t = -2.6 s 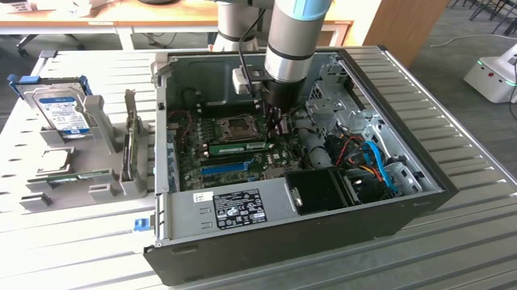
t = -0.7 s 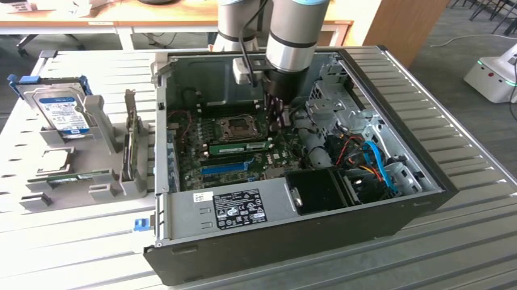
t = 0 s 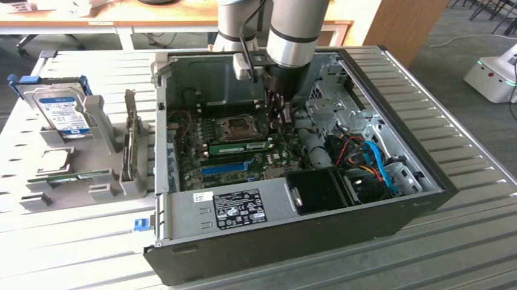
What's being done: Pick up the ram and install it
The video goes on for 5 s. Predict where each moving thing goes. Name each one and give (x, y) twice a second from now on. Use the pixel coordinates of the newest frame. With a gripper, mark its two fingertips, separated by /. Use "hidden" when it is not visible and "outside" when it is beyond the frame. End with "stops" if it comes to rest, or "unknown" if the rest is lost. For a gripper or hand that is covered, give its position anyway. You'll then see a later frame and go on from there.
robot gripper: (274, 130)/(271, 126) (274, 130)/(271, 126) (273, 130)/(271, 126) (272, 130)/(269, 126) (270, 130)/(268, 126) (268, 130)/(266, 126) (265, 130)/(263, 126) (262, 130)/(259, 126) (258, 131)/(255, 127) (253, 131)/(251, 127) (249, 131)/(247, 127)

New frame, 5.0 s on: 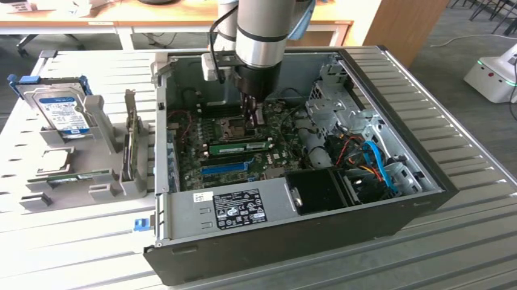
robot gripper: (249, 131)/(247, 127) (244, 132)/(242, 128) (239, 132)/(237, 128) (233, 133)/(233, 129) (229, 133)/(229, 129) stops

